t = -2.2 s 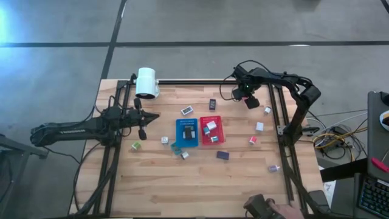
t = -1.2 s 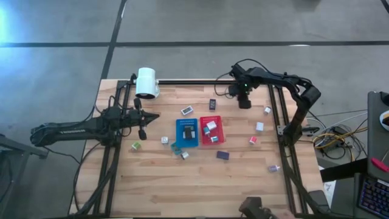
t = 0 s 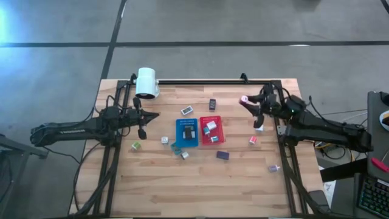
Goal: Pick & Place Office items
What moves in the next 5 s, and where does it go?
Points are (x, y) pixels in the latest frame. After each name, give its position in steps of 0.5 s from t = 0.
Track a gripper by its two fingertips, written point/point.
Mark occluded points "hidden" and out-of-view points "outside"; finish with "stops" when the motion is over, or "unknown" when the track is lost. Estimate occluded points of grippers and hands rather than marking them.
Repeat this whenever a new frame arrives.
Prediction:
pink and white stamp: (244, 100) (250, 105) (251, 107) (248, 108) (244, 109) (244, 109) (241, 110) hidden hidden hidden hidden
robot's right gripper: (242, 101)/(243, 97) (248, 107)/(249, 103) (250, 109)/(251, 105) (246, 110)/(247, 106) (243, 112)/(243, 108) (242, 112)/(243, 108) (239, 113)/(239, 108) (228, 117)/(228, 113) (212, 125)/(213, 121) (209, 129)/(210, 125) (209, 132)/(210, 126)

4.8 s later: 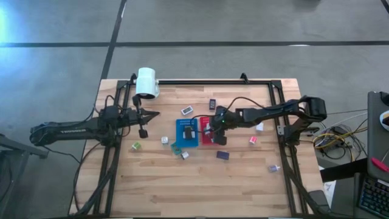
robot's right gripper: (209, 130)/(210, 125) (210, 133)/(210, 126) (219, 129)/(218, 123) (250, 121)/(250, 119) (250, 121)/(250, 120) (246, 123)/(246, 121) (245, 122)/(245, 121) (244, 122)/(244, 121) (244, 122)/(245, 120) (244, 122)/(244, 121) (238, 127)/(238, 125)

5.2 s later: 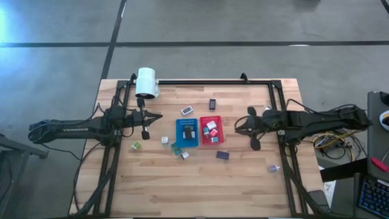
dark purple box: (222, 155) (222, 155) (222, 155) (222, 155) hidden hidden (221, 132) (233, 117) (233, 114) (224, 116) (205, 120)
robot's left gripper: (163, 116)/(163, 116) (163, 116)/(163, 116) (163, 115)/(163, 116) (163, 115)/(163, 116) (163, 115)/(163, 116) (163, 115)/(163, 116) (163, 115)/(163, 116) (163, 115)/(163, 116) (162, 115)/(163, 115) (162, 116)/(163, 117) (173, 119)/(172, 126)
robot's right gripper: (235, 132)/(235, 131) (233, 145)/(233, 142) (226, 157)/(227, 148) (223, 160)/(224, 150) (224, 158)/(225, 152) (220, 158)/(219, 152) (221, 133)/(221, 126) (231, 119)/(233, 113) (231, 117)/(232, 111) (224, 120)/(225, 114) (203, 126)/(203, 120)

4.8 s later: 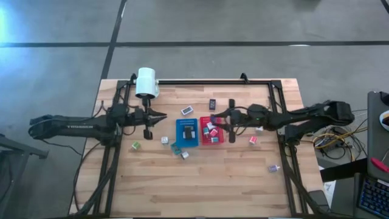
dark purple box: (213, 119) (193, 121) (177, 123) (176, 123) (177, 122) (174, 122) (164, 121) (155, 120) (149, 118) stops
robot's left gripper: (167, 115)/(167, 117) (178, 113)/(177, 128) (179, 112)/(178, 129) (179, 115)/(178, 127) (180, 120)/(179, 127) (175, 118)/(175, 125) (165, 117)/(165, 124) (156, 115)/(155, 123) (149, 114)/(149, 121) stops
robot's right gripper: (212, 123)/(212, 117) (192, 125)/(192, 118) (178, 127)/(177, 121) (177, 127)/(177, 120) (177, 128)/(177, 120) (192, 127)/(191, 115) (228, 124)/(228, 115) (248, 116)/(248, 114) (253, 116)/(253, 116) (248, 120)/(248, 120) (248, 120)/(248, 120)

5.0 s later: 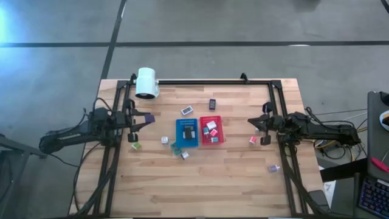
dark purple box: (150, 119) (150, 119) (159, 119) (167, 120) (173, 123) (178, 129) (182, 135) (184, 138) stops
robot's left gripper: (150, 115)/(151, 121) (150, 115)/(151, 121) (150, 114)/(151, 121) (162, 114)/(162, 120) (187, 123)/(187, 129) (190, 134)/(189, 139) (189, 133)/(188, 138) (189, 130)/(188, 140) (180, 124)/(179, 132) (160, 115)/(160, 115) (160, 118)/(160, 118)

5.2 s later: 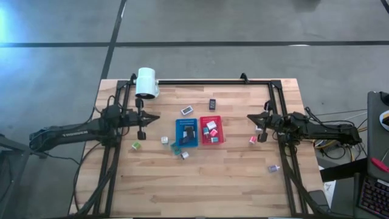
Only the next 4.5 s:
robot's right gripper: (247, 116)/(247, 116) (247, 116)/(247, 116) (248, 115)/(248, 115) (247, 113)/(247, 113) (235, 123)/(235, 123) (250, 133)/(250, 131) (258, 145)/(254, 137) (254, 146)/(251, 139) (255, 146)/(253, 141) (245, 145)/(243, 141)

